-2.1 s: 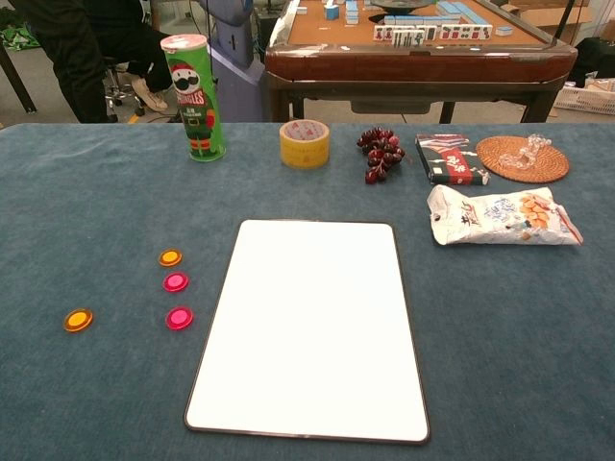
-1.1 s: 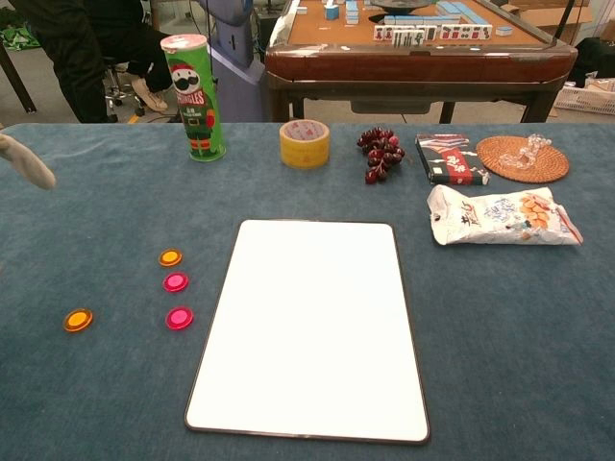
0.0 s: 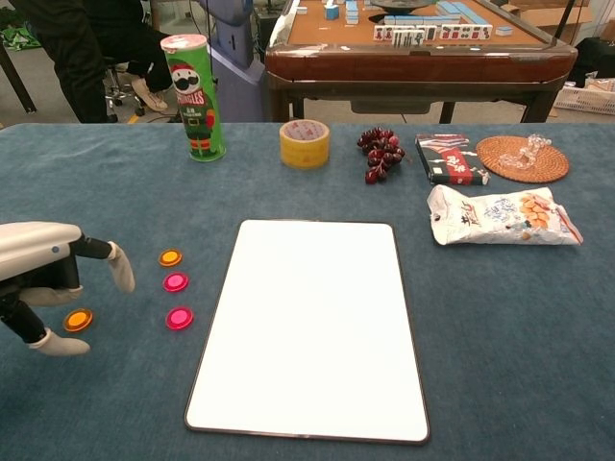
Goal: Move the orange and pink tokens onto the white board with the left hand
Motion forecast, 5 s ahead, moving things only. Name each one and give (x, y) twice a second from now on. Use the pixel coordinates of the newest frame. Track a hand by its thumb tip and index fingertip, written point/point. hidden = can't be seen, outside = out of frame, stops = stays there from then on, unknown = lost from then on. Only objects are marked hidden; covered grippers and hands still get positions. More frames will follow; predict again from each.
orange round token: (78, 320) (78, 320) (78, 320) (78, 320) (78, 320) (78, 320) (78, 319) (78, 315) (134, 280) (223, 265) (274, 309)
white robot hand: (86, 348)/(129, 288) (77, 345)/(112, 292) (75, 340)/(104, 293) (73, 337)/(99, 298) (73, 336)/(97, 301) (71, 336)/(91, 305) (72, 332)/(91, 305) (73, 328)/(90, 302) (127, 295)/(147, 266) (214, 283)/(238, 252) (258, 313)/(288, 277)

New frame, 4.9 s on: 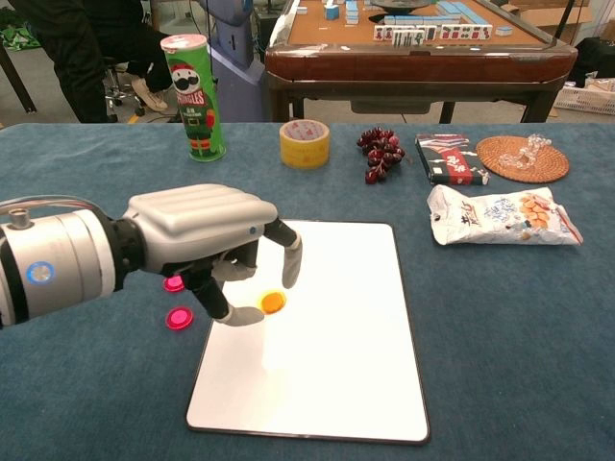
orange round token: (272, 302) (282, 341) stops
orange round token: hidden (170, 257) (170, 257) (170, 257) (170, 257) (170, 257) (170, 257) (169, 256) (199, 243) (260, 238) (295, 262)
white robot hand: (260, 316)/(288, 284) (250, 299)/(289, 246) (209, 277)/(231, 241) (189, 267)/(208, 236) (176, 265)/(190, 238) (167, 266)/(181, 242) (166, 270)/(178, 245) (164, 267)/(175, 246) (192, 254)/(204, 233) (252, 250)/(267, 226) (285, 275)/(302, 249)

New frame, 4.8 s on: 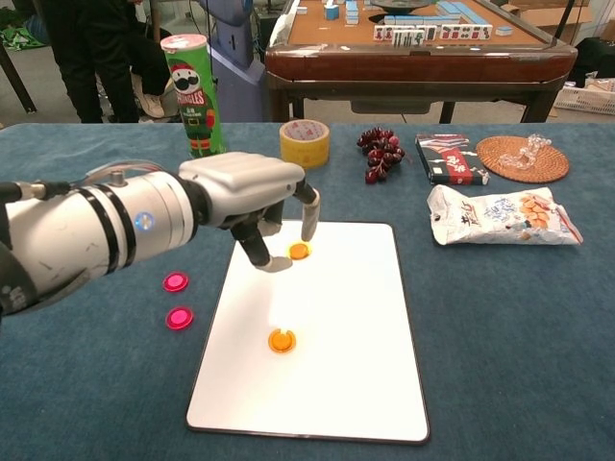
orange round token: (299, 251) (288, 280) (282, 303) (282, 311) stops
white robot hand: (289, 263)/(307, 237) (279, 293)/(296, 267) (268, 310)/(292, 278) (245, 306)/(281, 263) (211, 320)/(243, 284) (196, 330)/(224, 297) (182, 330)/(207, 300) (173, 330)/(196, 303) (170, 330)/(190, 305) (168, 329)/(187, 304) (175, 323)/(192, 298)

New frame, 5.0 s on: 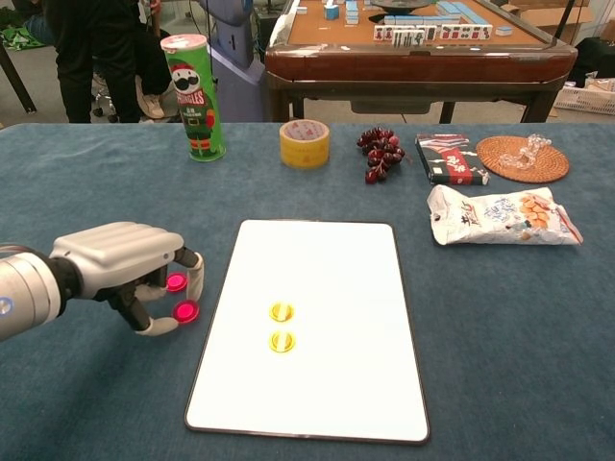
pink round token: (185, 311) (240, 265) (291, 226) (317, 217) (328, 236) (330, 251) stops
pink round token: (175, 281) (175, 281) (175, 281) (175, 281) (175, 281) (175, 281) (175, 281) (175, 281) (175, 281) (175, 281) (190, 262)
white robot hand: (175, 323)/(192, 298) (230, 276)/(247, 252) (282, 237)/(297, 214) (309, 228)/(322, 206) (307, 231)/(329, 196) (243, 250)/(269, 216) (197, 277)/(224, 241) (179, 295)/(201, 263) (173, 295)/(186, 269) (172, 294)/(183, 270) (188, 273)/(198, 249)

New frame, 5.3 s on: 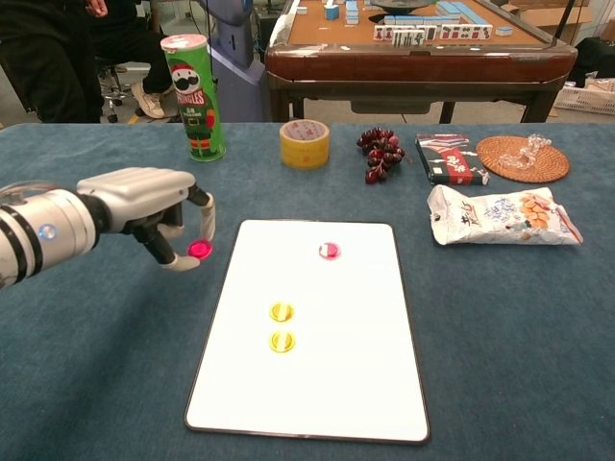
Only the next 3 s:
pink round token: (199, 250) (290, 219) (310, 235) (333, 247) (337, 267) stops
white robot hand: (197, 261)/(207, 237) (287, 232)/(298, 206) (307, 248)/(318, 223) (332, 261)/(340, 236) (336, 262)/(348, 237) (323, 254)/(343, 217) (205, 197)/(231, 146)

